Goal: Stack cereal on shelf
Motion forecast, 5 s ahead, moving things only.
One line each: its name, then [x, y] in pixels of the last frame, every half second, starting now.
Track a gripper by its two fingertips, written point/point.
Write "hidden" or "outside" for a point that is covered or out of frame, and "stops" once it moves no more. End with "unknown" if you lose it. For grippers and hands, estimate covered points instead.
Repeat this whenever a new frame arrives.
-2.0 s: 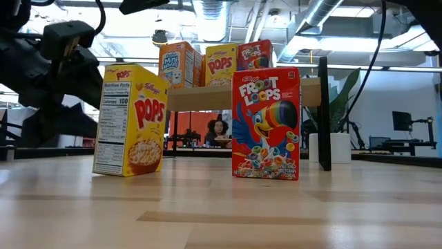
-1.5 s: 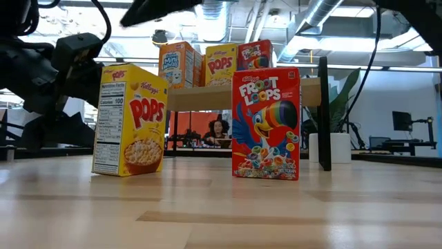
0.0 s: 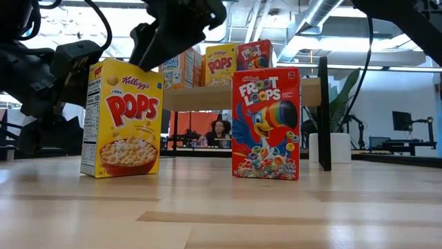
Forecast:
yellow Corn Pops box: [122, 118] [122, 118] [125, 116] [139, 103] [183, 12] [199, 36] [214, 59] [214, 61] [215, 59] [217, 57] [215, 55]
robot's right gripper: [145, 67]/[128, 77] [153, 80]/[137, 88] [153, 82]/[140, 88] [162, 71]/[153, 79] outside/[198, 8] [230, 7]/[237, 16] [223, 45]/[230, 49] [224, 44]/[232, 49] [229, 46]/[237, 50] [228, 39]/[236, 44] [225, 36]/[233, 42]

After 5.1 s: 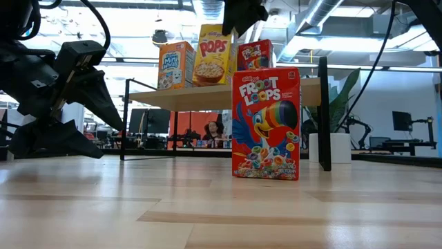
robot's left gripper: [107, 150]/[125, 123] [107, 149]/[125, 123] [107, 150]/[125, 123] [107, 150]/[125, 123] [106, 150]/[124, 123] [106, 150]/[124, 124] [105, 151]/[123, 125] [104, 152]/[122, 127] [106, 151]/[124, 124] [185, 54]/[185, 52] [204, 55]/[204, 55]
robot's right gripper: [225, 36]/[233, 42] [225, 41]/[234, 47] [220, 38]/[230, 46] [231, 26]/[241, 34] outside/[248, 1] [243, 20]/[243, 20] [228, 49]/[229, 49] [226, 53]/[227, 53] [226, 40]/[226, 40] outside outside

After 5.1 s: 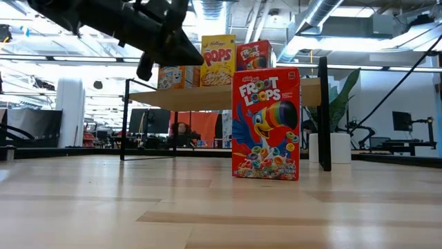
robot's left gripper: [204, 56]/[204, 56] [202, 64]/[202, 64] [201, 66]/[201, 66] [201, 67]/[201, 67] [201, 66]/[201, 66] [202, 65]/[202, 65] [203, 58]/[203, 58] [206, 33]/[206, 33] outside [168, 27]/outside [165, 30]/outside
robot's right gripper: outside outside outside [242, 43]/[242, 43] [233, 54]/[233, 54] [234, 44]/[234, 44] [237, 21]/[237, 21] outside outside/[282, 14] [273, 49]/[273, 68] [274, 58]/[276, 75]

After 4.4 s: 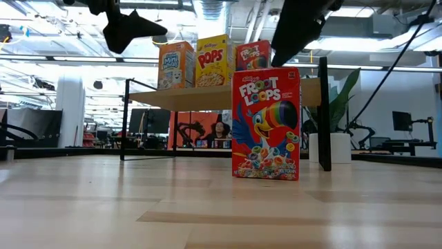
red Froot Loops box: [266, 124] [266, 124] [266, 124] [266, 124] [265, 121] [257, 71] [256, 41] [260, 44] [255, 54] stops
robot's left gripper: [168, 26]/outside [165, 30]/outside [165, 29]/outside [164, 30]/outside [164, 30]/outside [164, 31]/outside [164, 32]/outside [163, 35]/outside [161, 39]/[164, 3] stops
robot's right gripper: [277, 49]/[276, 68] [274, 57]/[276, 74] [276, 75]/[278, 88] [281, 79]/[282, 90] [283, 81]/[283, 89] [278, 59]/[278, 68] [268, 5]/[273, 15] [271, 18]/[276, 25] [264, 32]/[269, 38] [259, 29]/[263, 35] [257, 30]/[263, 36]

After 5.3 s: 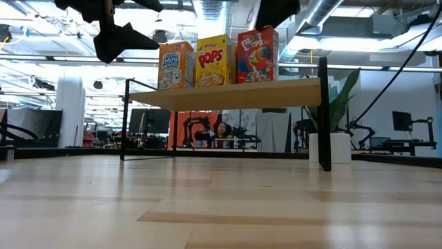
robot's left gripper: [161, 41]/[163, 5] [160, 42]/[163, 6] [161, 42]/[164, 7] [161, 43]/[165, 9] [160, 45]/[165, 12] [160, 46]/[165, 14] [159, 48]/[165, 16] [158, 49]/[165, 18] [158, 50]/[165, 19] [158, 50]/[163, 19] outside
robot's right gripper: [257, 30]/[263, 36] outside/[267, 0] outside [283, 19]/[284, 20] [275, 33]/[276, 34] [272, 42]/[273, 42] [271, 39]/[272, 39] [271, 40]/[272, 41] [271, 43]/[271, 44] outside outside

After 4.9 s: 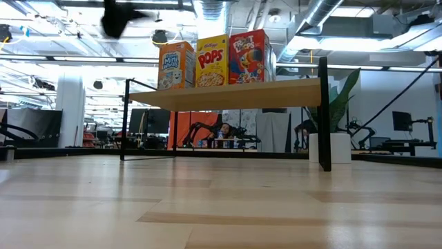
robot's left gripper: [163, 21]/outside outside [116, 41]/[103, 9] [112, 77]/[104, 49] [98, 68]/[93, 43] [95, 65]/[74, 34] [92, 67]/[71, 33] stops
robot's right gripper: outside outside [356, 7]/[353, 12] [368, 55]/[364, 60] [373, 30]/[369, 35] [370, 47]/[366, 52] stops

